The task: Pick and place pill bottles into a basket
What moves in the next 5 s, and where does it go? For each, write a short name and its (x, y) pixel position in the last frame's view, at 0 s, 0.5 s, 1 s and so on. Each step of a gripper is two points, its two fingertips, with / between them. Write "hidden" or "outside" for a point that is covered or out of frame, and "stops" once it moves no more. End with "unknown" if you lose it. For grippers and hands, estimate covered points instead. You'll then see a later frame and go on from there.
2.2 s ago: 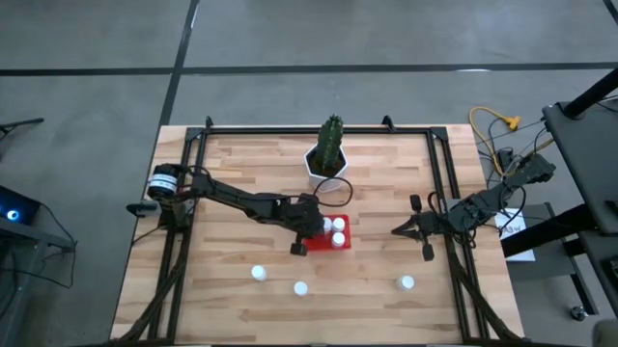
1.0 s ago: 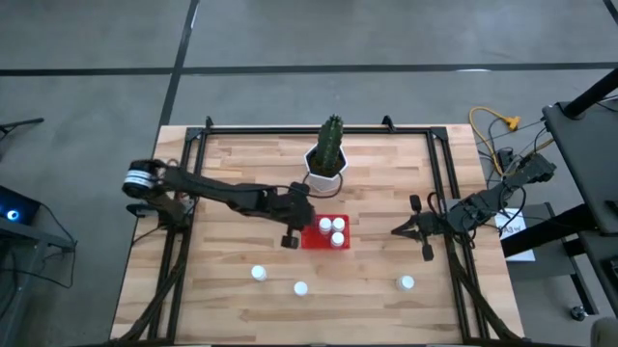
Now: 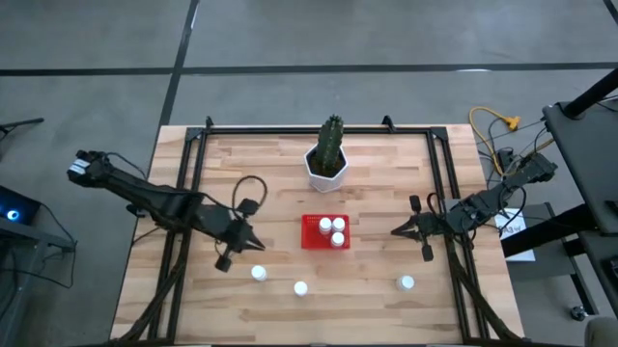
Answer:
robot's left gripper: (264, 248)/(264, 248) (252, 245)/(250, 248) (258, 240)/(250, 258) (263, 247)/(255, 265) (262, 251)/(253, 269) (266, 254)/(257, 272) (266, 259)/(258, 277) (268, 261)/(259, 280) stops

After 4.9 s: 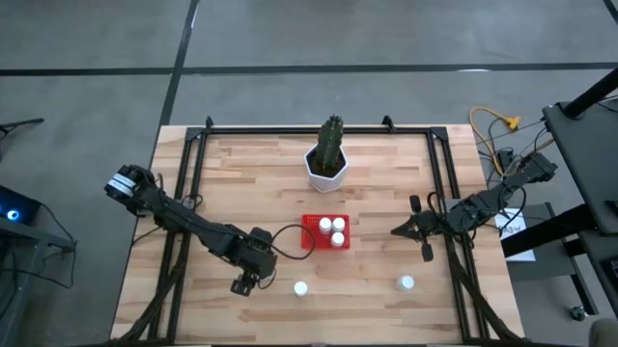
white pill bottle: hidden hidden hidden hidden hidden (308, 213) (310, 218) (311, 223) stops
robot's left gripper: (268, 263)/(260, 281) (267, 264)/(260, 281) (266, 268)/(263, 277) (272, 269)/(267, 278) (289, 237)/(285, 246) (305, 205)/(302, 214) (310, 210)/(306, 218) (311, 213)/(308, 222) (313, 216)/(310, 225) stops

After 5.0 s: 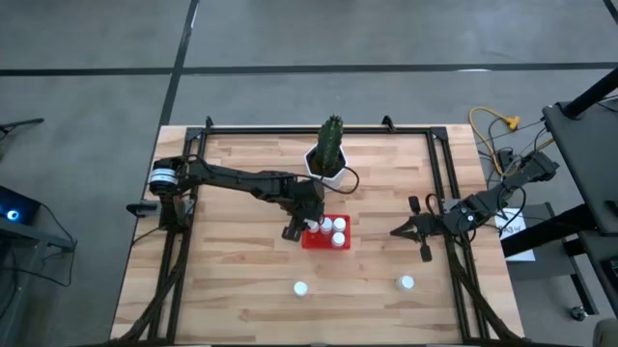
robot's left gripper: (315, 217)/(311, 226) (315, 216)/(311, 225) (316, 211)/(313, 220) (315, 211)/(313, 220) (316, 209)/(312, 223) (314, 207)/(310, 222) (311, 219)/(305, 234) (311, 269)/(301, 284) (308, 279)/(297, 294) stops

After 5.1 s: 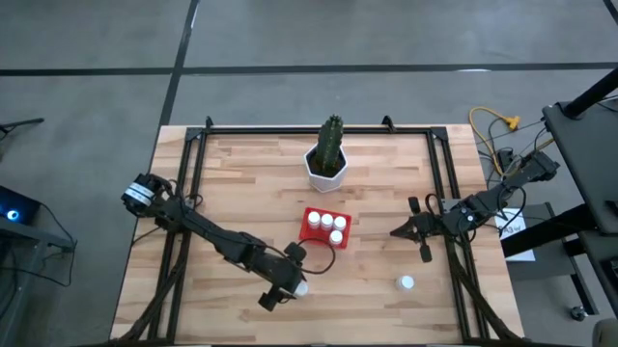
white pill bottle: (300, 288) (301, 288) (302, 288) (303, 288) (308, 277) (315, 244) (315, 227) (319, 229) (323, 230) stops
robot's left gripper: (307, 282)/(298, 298) (309, 280)/(301, 296) (312, 281)/(304, 297) (312, 287)/(307, 297) (315, 282)/(309, 290) (321, 242)/(317, 252) (322, 223)/(318, 232) (326, 224)/(322, 232) (330, 226)/(326, 234) (332, 227)/(328, 235) (334, 230)/(330, 238)

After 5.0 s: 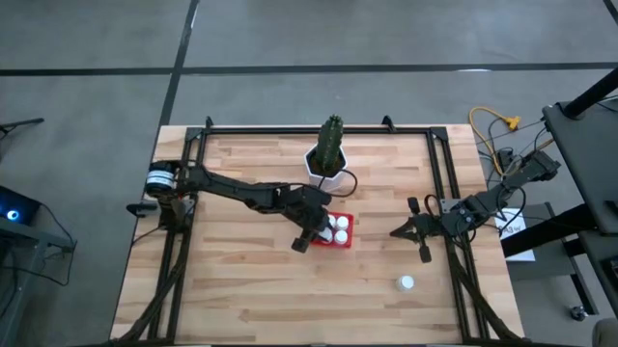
robot's left gripper: (334, 230)/(330, 238) (336, 230)/(332, 238) (338, 229)/(334, 238) (337, 230)/(333, 238) (336, 233)/(332, 241) (339, 232)/(335, 240) (340, 230)/(335, 242) (340, 230)/(334, 242) (335, 223)/(330, 236) (324, 230)/(324, 231) (319, 231)/(319, 232)

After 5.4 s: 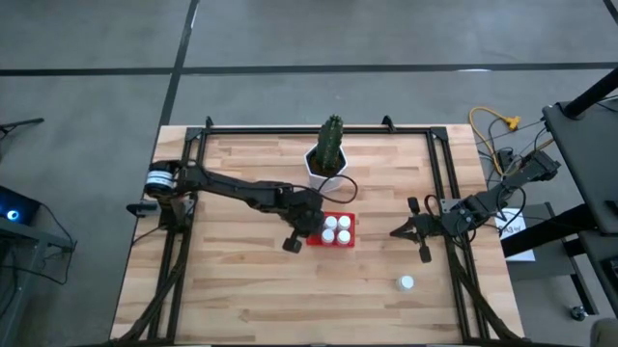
robot's left gripper: (318, 235)/(318, 235) (320, 235)/(320, 235) (321, 235)/(321, 235) (322, 234)/(322, 234) (321, 233)/(321, 234) (324, 235)/(324, 235) (322, 234)/(322, 235) (320, 232)/(320, 232) (309, 240)/(309, 240) (311, 251)/(311, 251) (313, 254)/(313, 254)

